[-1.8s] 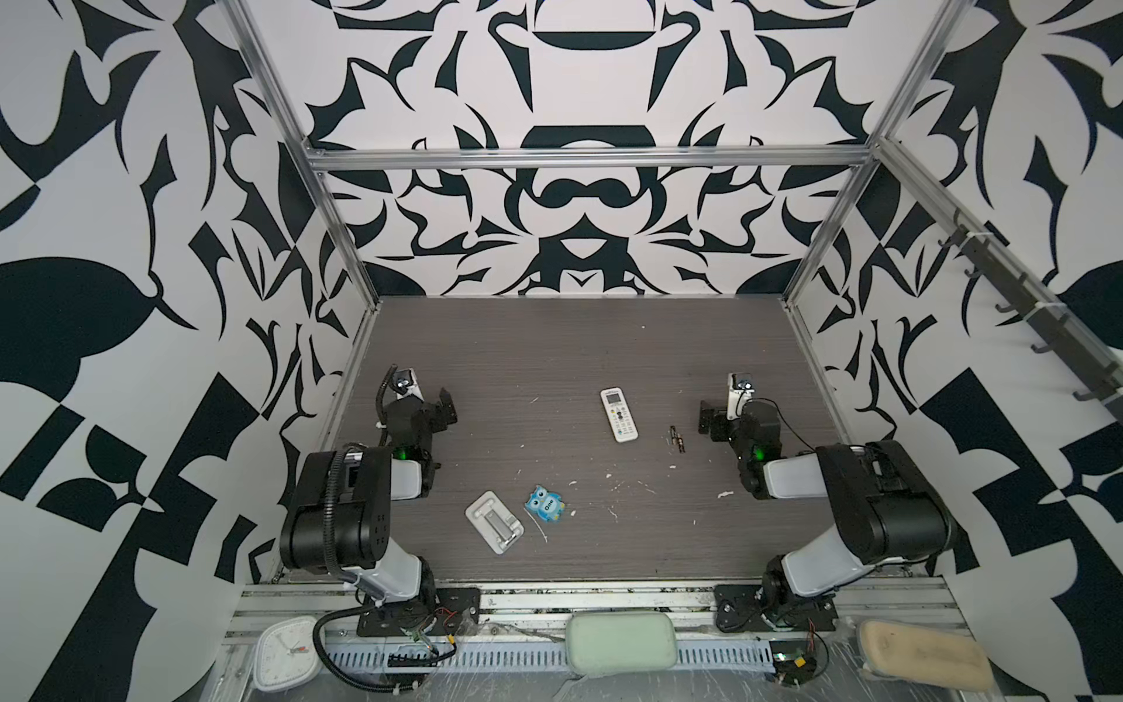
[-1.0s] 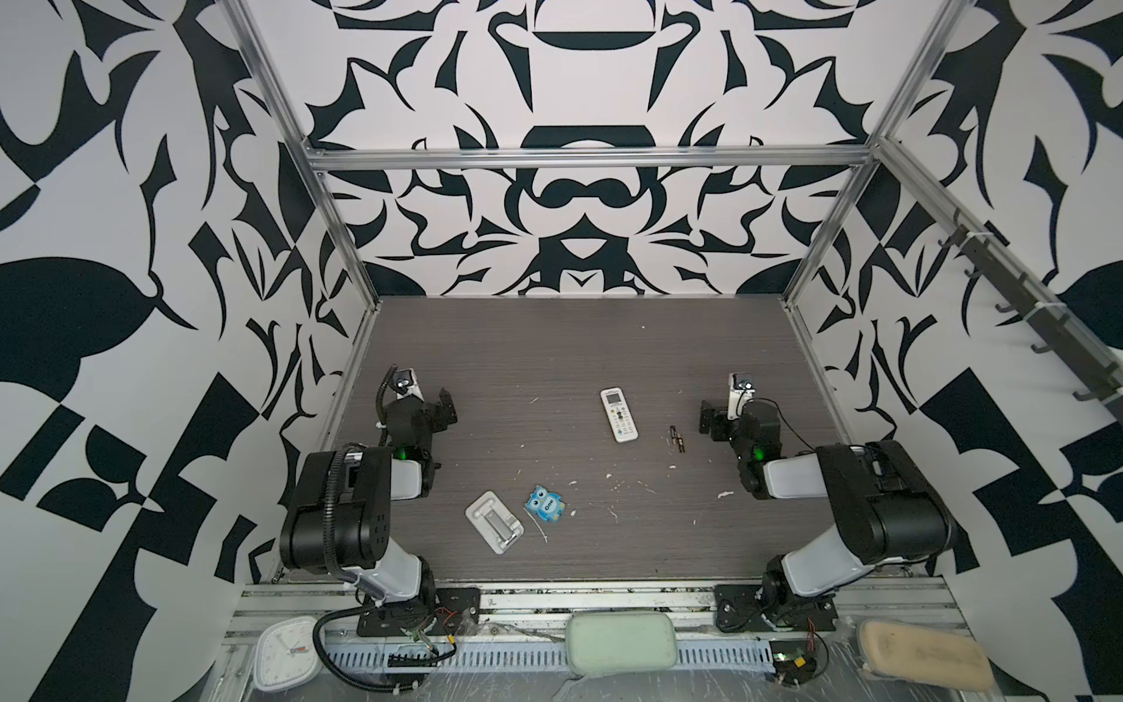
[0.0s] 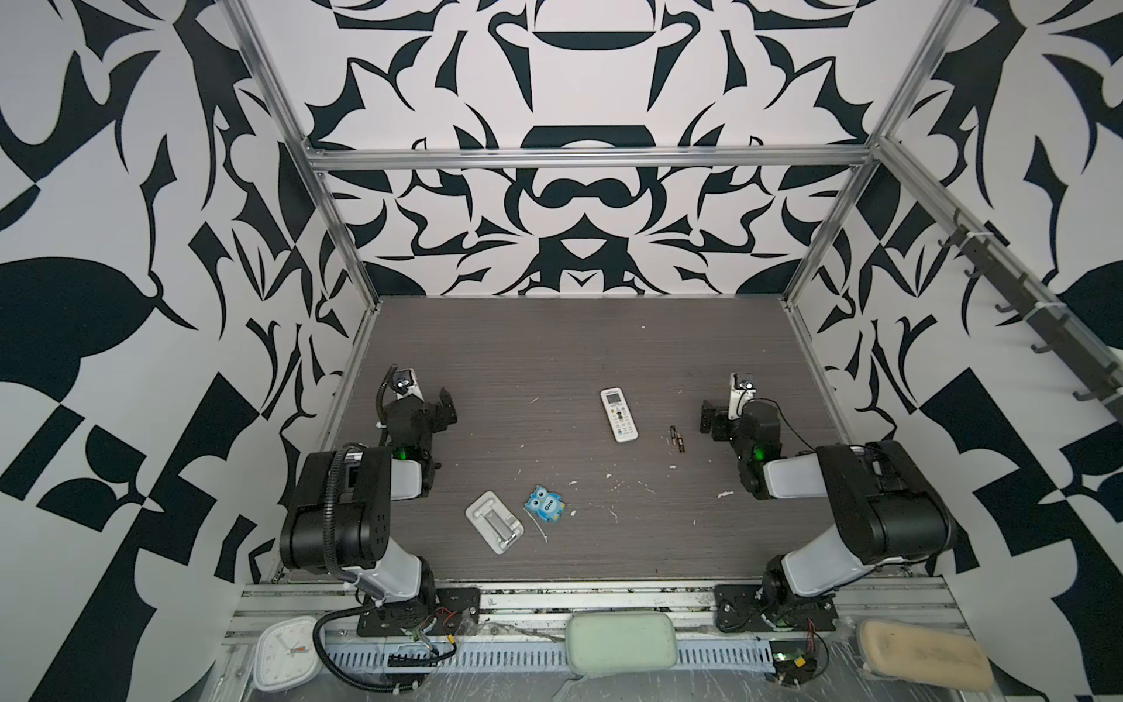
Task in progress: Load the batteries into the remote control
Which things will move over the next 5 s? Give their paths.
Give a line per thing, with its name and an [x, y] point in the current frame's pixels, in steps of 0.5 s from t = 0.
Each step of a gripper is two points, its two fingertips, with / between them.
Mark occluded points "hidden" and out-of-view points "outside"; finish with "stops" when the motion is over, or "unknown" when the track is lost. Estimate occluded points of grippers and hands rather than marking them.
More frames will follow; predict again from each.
robot's left gripper: [399, 400]/[442, 390] [401, 401]/[443, 391] [401, 393]/[445, 380] [445, 393]/[486, 375] [501, 394]/[540, 375] [548, 398]/[587, 380] [572, 392]/[610, 374] [592, 399]/[631, 384] [593, 407]/[633, 395] [588, 410]/[629, 399] [595, 416]/[635, 408]
robot's right gripper: [706, 403]/[748, 403] [707, 403]/[750, 403] [725, 373]/[773, 379] [700, 370]/[750, 373] [675, 381]/[722, 376] [663, 400]/[705, 390] [660, 415]/[700, 406] [664, 423]/[703, 415] [665, 424]/[704, 417] [667, 428]/[707, 422] [668, 442]/[707, 435]

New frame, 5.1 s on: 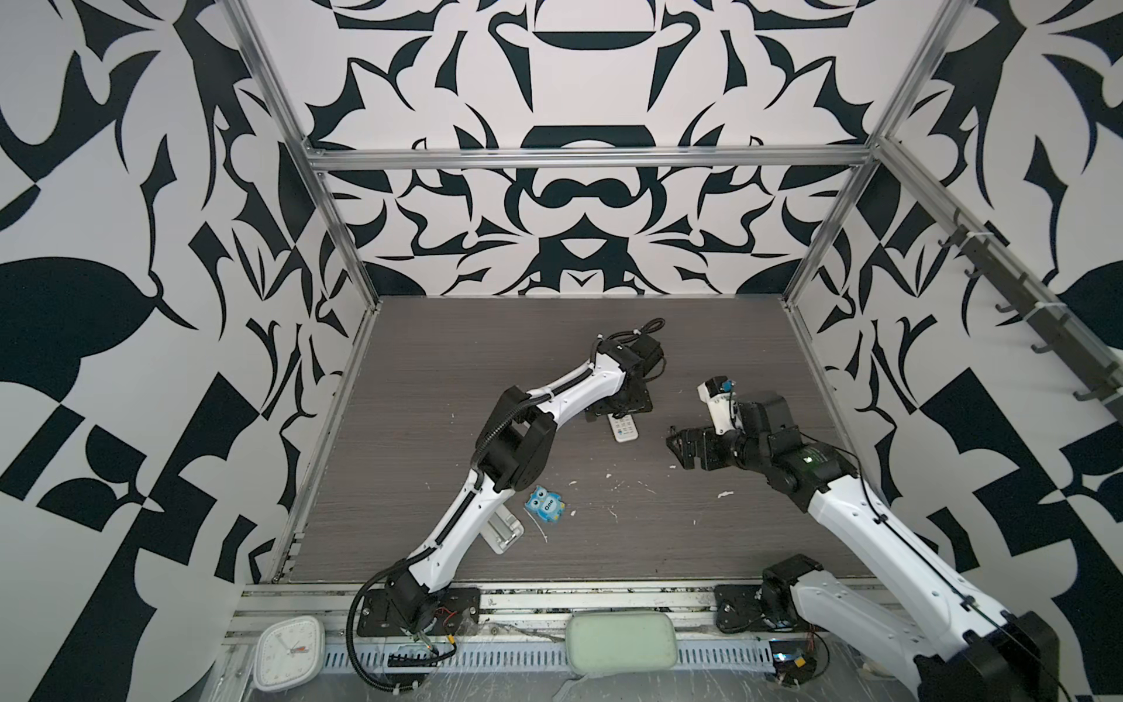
white remote control: [618, 414] [608, 415] [598, 416] [595, 417] [592, 420] [587, 424] [583, 428] [576, 428] [577, 428] [580, 425] [587, 359]
robot's left gripper: [595, 415]/[635, 408] [588, 419]/[624, 415] [582, 425]/[610, 422] [582, 427]/[604, 424] [575, 434]/[596, 432] [572, 438]/[593, 436] [562, 440]/[595, 436] [558, 417]/[588, 410] [565, 417]/[586, 413] [568, 414]/[588, 409] [584, 344]/[601, 335]
robot's right gripper: [668, 441]/[706, 435] [667, 439]/[705, 433] [667, 436]/[705, 430] [667, 426]/[703, 420] [665, 425]/[699, 418] [665, 425]/[698, 418] [664, 423]/[696, 416] [663, 423]/[695, 417] [663, 422]/[695, 416] [657, 422]/[687, 417] [634, 388]/[647, 385]

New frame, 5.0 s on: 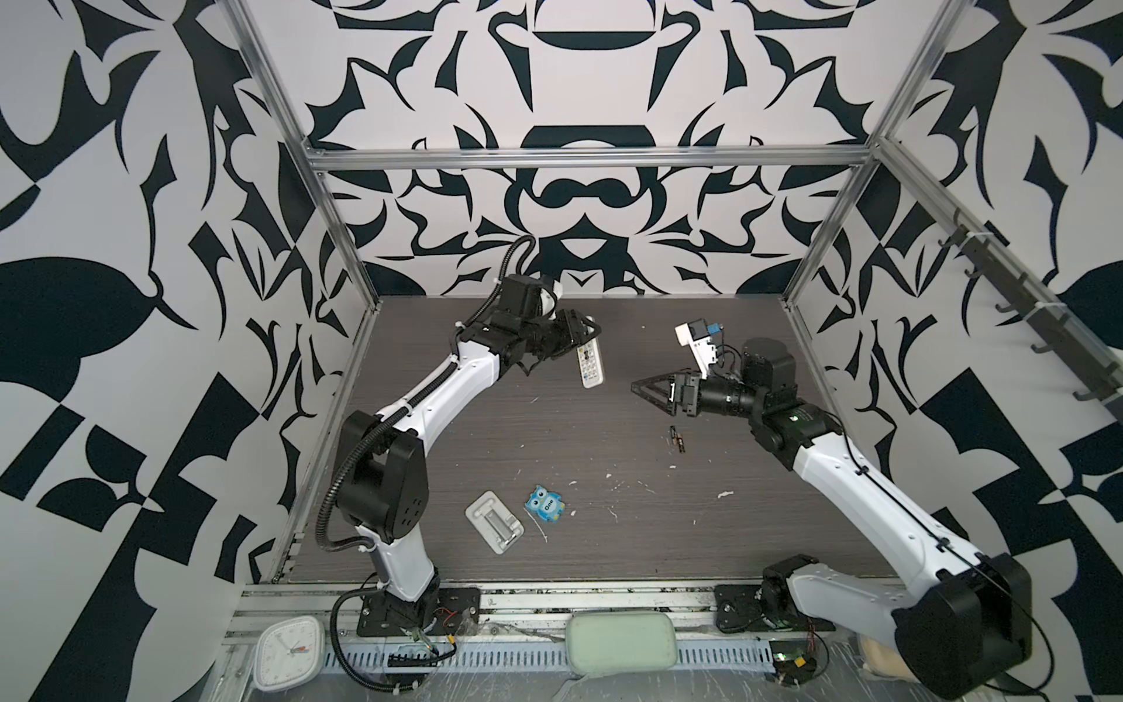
white remote control: [588, 355] [611, 333] [618, 323] [628, 318] [629, 318] [630, 321] [651, 335] [667, 349] stops
robot's left gripper: [585, 340]/[601, 332] [613, 316]/[622, 308] [621, 307]/[628, 297] [633, 302]/[640, 294] [634, 299]/[641, 292] [634, 299]/[643, 289] [604, 306]/[633, 286] [623, 313]/[656, 297] [645, 327]/[675, 313] [655, 329]/[680, 318] [662, 328]/[686, 318]
robot's right gripper: [633, 386]/[646, 382] [630, 366]/[635, 362] [625, 356]/[628, 355] [619, 342]/[618, 344] [619, 342]/[617, 343] [620, 344]/[619, 345] [638, 361]/[652, 356] [657, 379]/[676, 373] stops

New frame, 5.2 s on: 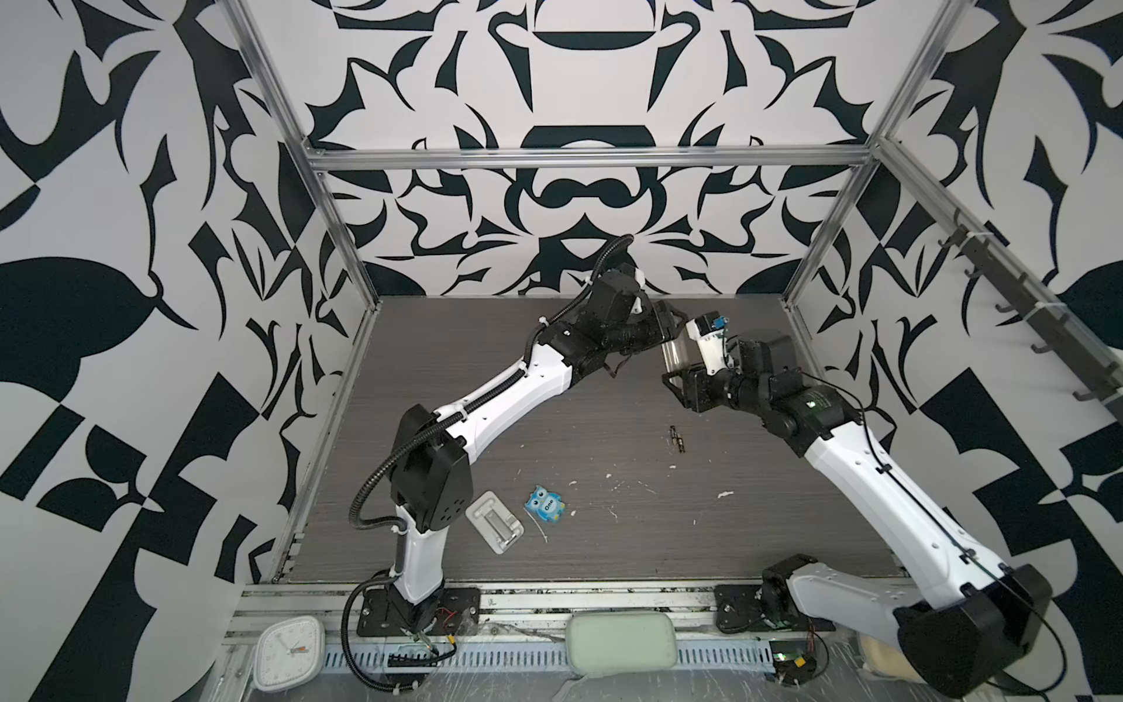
white remote control: [676, 351] [672, 352] [669, 353] [664, 354] [647, 353] [635, 346] [627, 352] [611, 354] [571, 376] stops
robot's left gripper: [665, 328]/[688, 319] [672, 328]/[685, 322] [675, 328]/[683, 324] [674, 330]/[682, 327] [647, 328]/[656, 325] [631, 313]/[641, 310] [624, 321]/[633, 318] [614, 323]/[624, 321] [576, 346]/[585, 344] [566, 346]/[575, 344] [569, 339]/[577, 337]
robot's right gripper: [663, 378]/[683, 371] [661, 379]/[681, 373] [661, 380]/[681, 373] [659, 385]/[681, 377] [653, 366]/[687, 357] [670, 354]/[703, 364] [672, 367]/[703, 383] [675, 382]/[706, 404] [628, 403]/[665, 424] [607, 388]/[643, 409] [613, 378]/[646, 401]

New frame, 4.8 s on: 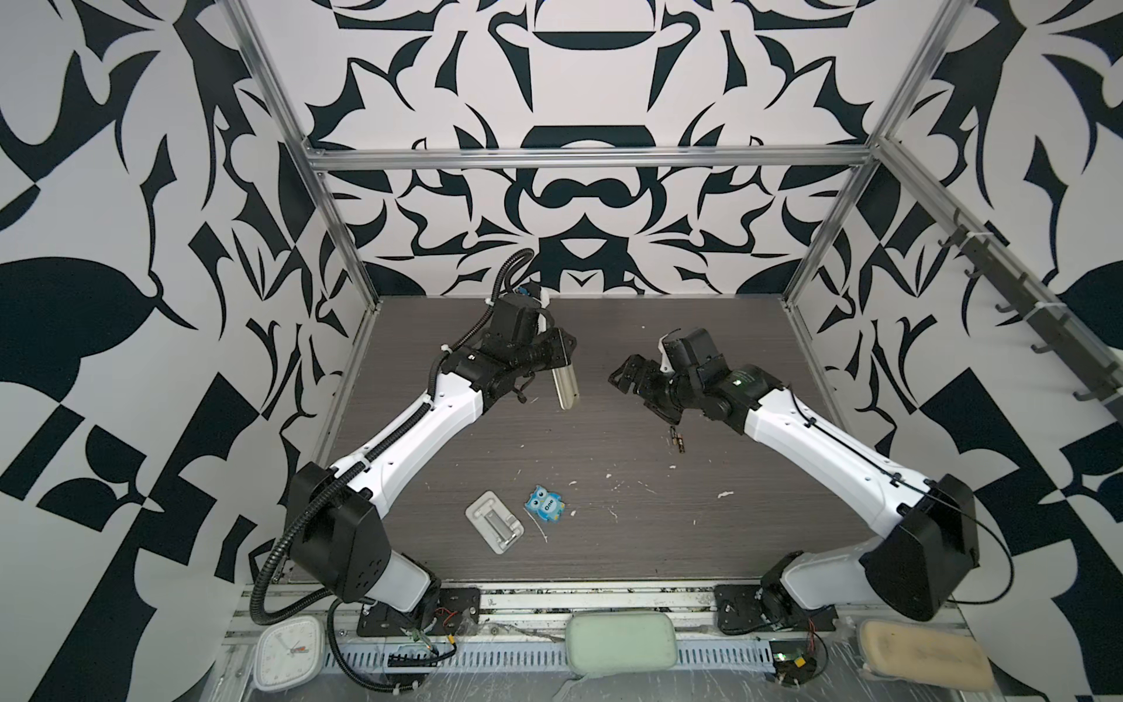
white remote control: [563, 372] [568, 369] [570, 369] [572, 372] [578, 381] [581, 393] stops
robot's left gripper: [566, 343]/[575, 341] [571, 339]/[579, 337] [573, 340]/[581, 337] [574, 342]/[582, 339] [585, 353]/[593, 351] [596, 367]/[603, 364] [600, 378]/[606, 375] [602, 375]/[608, 372] [601, 373]/[607, 370] [604, 375]/[610, 372] [609, 378]/[614, 374]
robot's right gripper: [610, 379]/[644, 402] [616, 383]/[649, 406] [615, 390]/[647, 415] [602, 382]/[631, 409] [613, 399]/[649, 394] [593, 433]/[619, 396] [593, 426]/[616, 386] stops

